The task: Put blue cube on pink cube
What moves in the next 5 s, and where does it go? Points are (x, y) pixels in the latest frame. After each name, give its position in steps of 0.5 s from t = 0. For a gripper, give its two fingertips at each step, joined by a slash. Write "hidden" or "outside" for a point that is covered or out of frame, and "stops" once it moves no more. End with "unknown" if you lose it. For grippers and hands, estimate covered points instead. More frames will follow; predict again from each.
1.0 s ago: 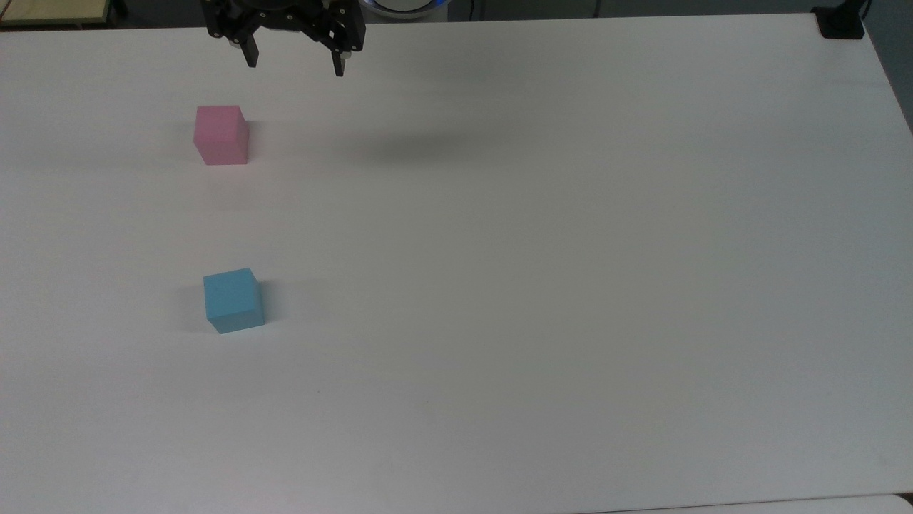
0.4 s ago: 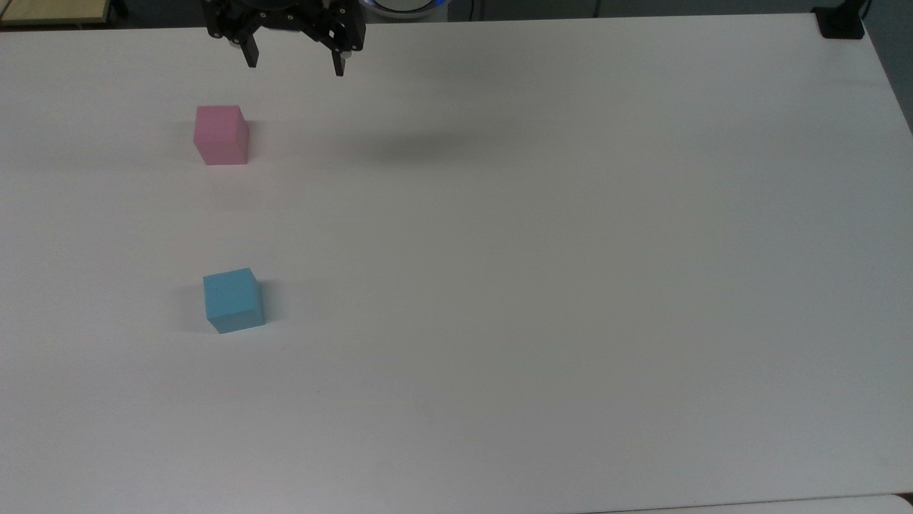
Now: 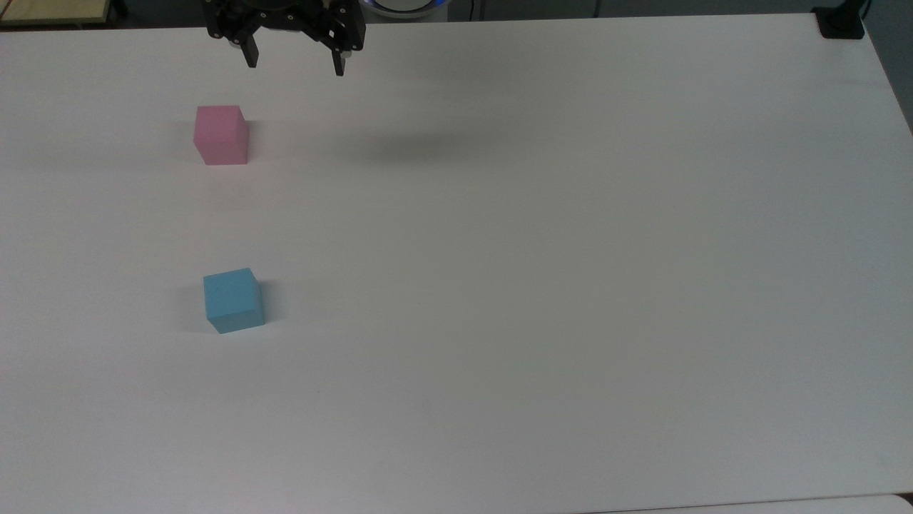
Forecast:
gripper: (257, 60)/(336, 67) (253, 60)/(333, 66) (188, 93)/(267, 102) (155, 176)/(231, 188) (170, 242)/(242, 250) (206, 291)/(274, 293) (204, 293)/(272, 296) (203, 296)/(271, 298) (189, 292)/(260, 295) (190, 294)/(259, 295) (203, 299)/(264, 300)

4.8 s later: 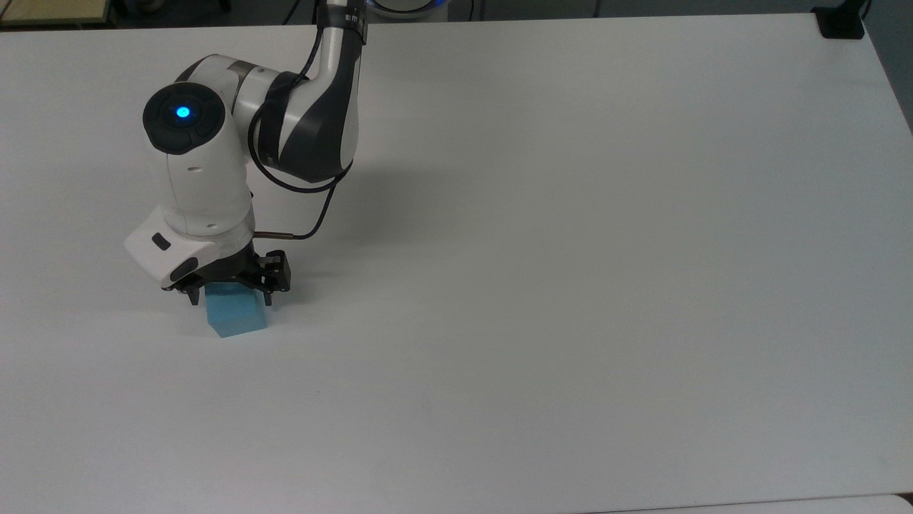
blue cube: (235, 304) (232, 304) (209, 241) (195, 157) (210, 41) (210, 50) (194, 89) (199, 102) (203, 110) stops
gripper: (200, 298)/(266, 299) (210, 302)/(254, 303) (181, 263)/(230, 264) (170, 147)/(219, 149) (191, 30)/(237, 30) (189, 50)/(234, 52) (174, 87)/(215, 92) (183, 107)/(223, 111) (164, 100)/(228, 107) (121, 38)/(196, 48) (209, 32)/(291, 41)

